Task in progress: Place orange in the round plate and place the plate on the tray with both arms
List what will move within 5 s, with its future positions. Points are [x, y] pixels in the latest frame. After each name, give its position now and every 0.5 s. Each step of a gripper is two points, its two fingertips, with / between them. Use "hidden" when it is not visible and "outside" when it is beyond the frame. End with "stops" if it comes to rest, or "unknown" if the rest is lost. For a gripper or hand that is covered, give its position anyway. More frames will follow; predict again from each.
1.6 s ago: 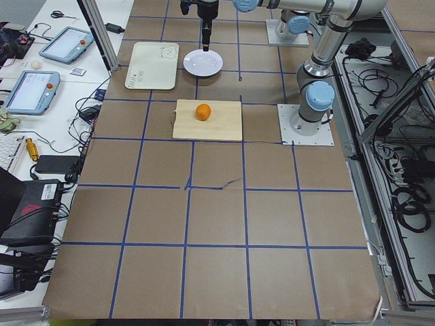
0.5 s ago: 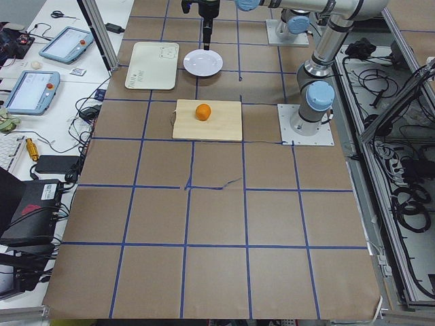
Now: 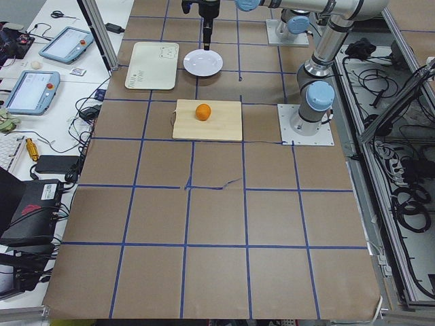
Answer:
orange: [203, 112] [203, 112] [203, 112] [203, 112] [203, 111] [201, 103] [199, 90] [201, 75] [207, 59] [207, 61] [208, 63]
robot's left gripper: [207, 51]/[208, 38] [208, 55]/[209, 42] [209, 79]/[211, 66] [207, 106]/[211, 93] [206, 115]/[210, 103] [205, 115]/[207, 106] [200, 101]/[202, 91] [208, 77]/[208, 67] [212, 65]/[212, 55] [211, 67]/[212, 58] [204, 63]/[204, 49]

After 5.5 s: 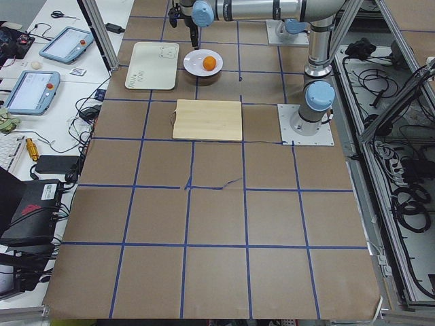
orange: [210, 63] [210, 63] [210, 63] [210, 63] [210, 63] [210, 63] [210, 63] [210, 63] [209, 63] [209, 63] [197, 59]
white round plate: [203, 62] [203, 62] [203, 62] [203, 62] [203, 62] [203, 62] [203, 62] [202, 62] [202, 62] [201, 62] [190, 58]
robot's left gripper: [197, 50]/[197, 36] [203, 38]/[204, 25] [212, 45]/[213, 33] [209, 50]/[212, 37] stops
robot's right gripper: outside [195, 6]/outside [199, 29]/[201, 26] [203, 45]/[206, 43] [204, 51]/[206, 49] [206, 55]/[207, 52] [207, 58]/[208, 55] [208, 59]/[209, 58] [208, 59]/[208, 58] [207, 58]/[207, 57] [201, 54]/[201, 53]

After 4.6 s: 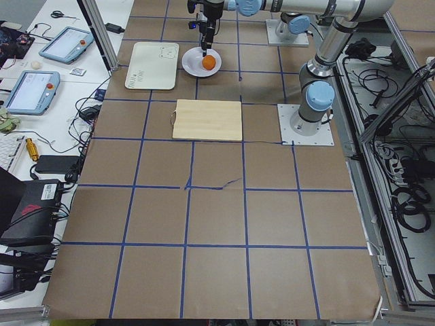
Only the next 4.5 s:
orange: [209, 62] [192, 58] [176, 53] [162, 51] [157, 59] stops
white round plate: [201, 62] [185, 56] [169, 51] [156, 49] [152, 57] stops
robot's right gripper: [206, 57]/[206, 57] [199, 52]/[199, 52] [187, 45]/[187, 45] [161, 45]/[161, 45] [158, 51]/[159, 51] [160, 52]/[161, 52] [156, 32]/[159, 31] [161, 14]/[166, 6] outside outside

